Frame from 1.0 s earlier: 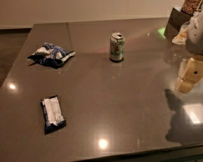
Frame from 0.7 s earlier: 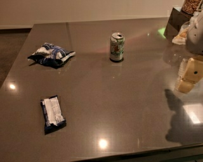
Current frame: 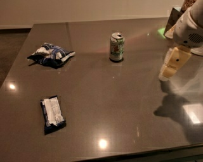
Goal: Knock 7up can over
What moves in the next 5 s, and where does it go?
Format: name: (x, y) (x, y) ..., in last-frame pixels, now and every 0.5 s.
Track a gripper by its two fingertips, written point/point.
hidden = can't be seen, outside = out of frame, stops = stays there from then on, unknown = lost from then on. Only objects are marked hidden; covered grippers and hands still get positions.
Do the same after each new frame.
green and white 7up can: (117, 47) (117, 47) (117, 47) (117, 47) (117, 47) (117, 47) (116, 47) (117, 44) (119, 47) (115, 53) (110, 57)
robot gripper: (163, 79)/(166, 60) (148, 70)/(152, 53) (133, 61)/(139, 46) (122, 55)/(128, 41) (115, 53)/(122, 40) (111, 51)/(117, 39) (111, 47)/(115, 40) (112, 47)/(115, 39) (115, 50)/(116, 42) (110, 58)/(112, 49) (106, 62)/(108, 53)

